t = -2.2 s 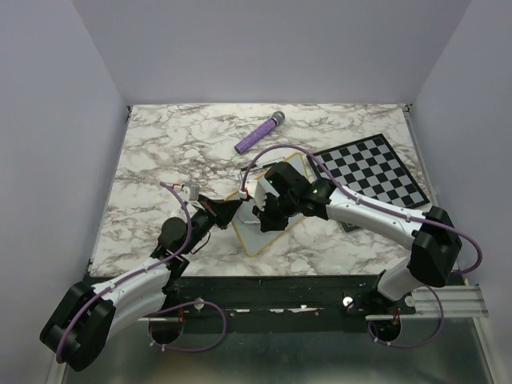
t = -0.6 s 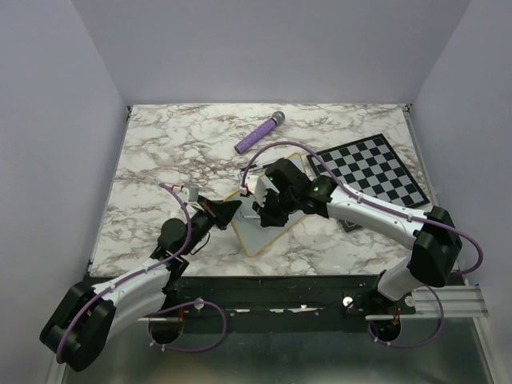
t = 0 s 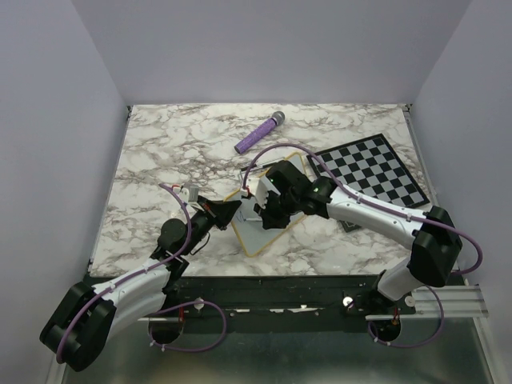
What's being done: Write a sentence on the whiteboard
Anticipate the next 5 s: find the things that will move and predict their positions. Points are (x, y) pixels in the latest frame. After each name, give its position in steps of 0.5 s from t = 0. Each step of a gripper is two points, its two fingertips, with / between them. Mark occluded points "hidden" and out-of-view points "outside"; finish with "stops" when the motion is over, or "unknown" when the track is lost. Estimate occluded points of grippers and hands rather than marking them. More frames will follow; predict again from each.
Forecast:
white marker pen: (258, 220) (262, 206) (264, 216) (263, 219) (263, 219) (264, 218) (264, 216) (264, 213) (263, 214) stops
robot's right gripper: (265, 224)/(266, 223) (265, 212)/(266, 210) (270, 222)/(270, 221) stops

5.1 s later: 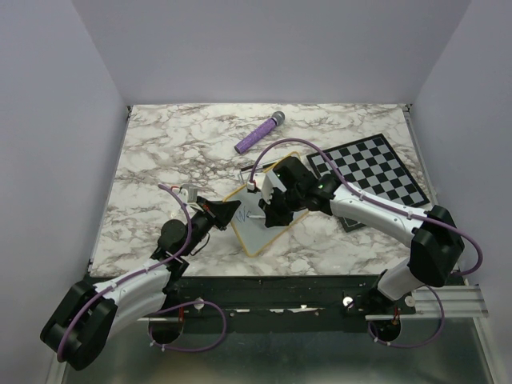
white marker pen: (262, 218) (265, 216) (266, 214) (266, 214) (268, 215) (268, 211) (266, 207) (266, 207) (269, 215) stops
robot's right gripper: (267, 223)/(268, 221) (269, 221)/(270, 219) (270, 220)/(271, 218) (270, 219)/(271, 218) (271, 221)/(272, 219) (272, 216)/(272, 214) (270, 213)/(270, 212) (270, 214)/(270, 212) (273, 220)/(274, 218) (272, 217)/(273, 215) (275, 211)/(275, 210)

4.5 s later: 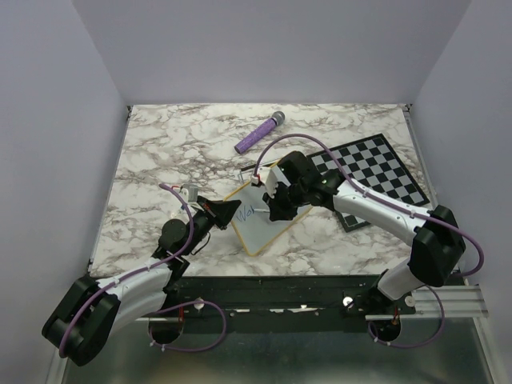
white marker pen: (268, 211) (268, 212) (268, 213) (267, 213) (268, 214) (268, 214) (269, 214) (275, 198) stops
robot's right gripper: (272, 217)/(273, 215) (275, 211)/(275, 210) (271, 217)/(271, 215) (270, 220)/(271, 219) (271, 220)/(271, 218) (271, 221)/(272, 220) (272, 220)/(273, 219) (279, 205)/(280, 203) stops

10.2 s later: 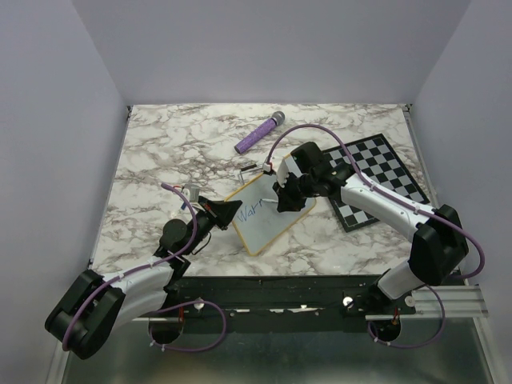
white marker pen: (276, 202) (278, 205) (279, 206) (279, 201) (280, 199) (282, 204) (283, 201) (285, 195) (288, 195) stops
robot's right gripper: (280, 208)/(280, 206) (281, 211)/(282, 210) (282, 212)/(283, 211) (281, 206)/(281, 205) (283, 204)/(284, 202) (287, 212)/(288, 211) (285, 205)/(286, 203) (288, 202)/(289, 201) (292, 202)/(293, 201) stops

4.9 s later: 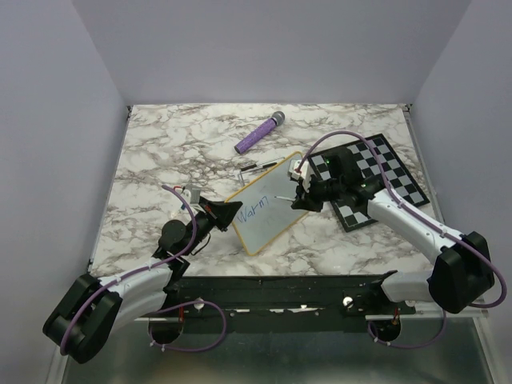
white marker pen: (289, 200) (290, 193) (290, 187) (290, 187) (290, 190) (288, 191) (287, 190) (288, 189) (289, 194) stops
robot's right gripper: (293, 204)/(293, 202) (293, 198)/(293, 196) (294, 192)/(295, 190) (293, 192)/(294, 191) (293, 194)/(293, 193) (292, 197)/(292, 195) (290, 193)/(291, 192) (290, 193)/(291, 192) (292, 200)/(293, 198) (294, 205)/(294, 204) (292, 199)/(292, 198)

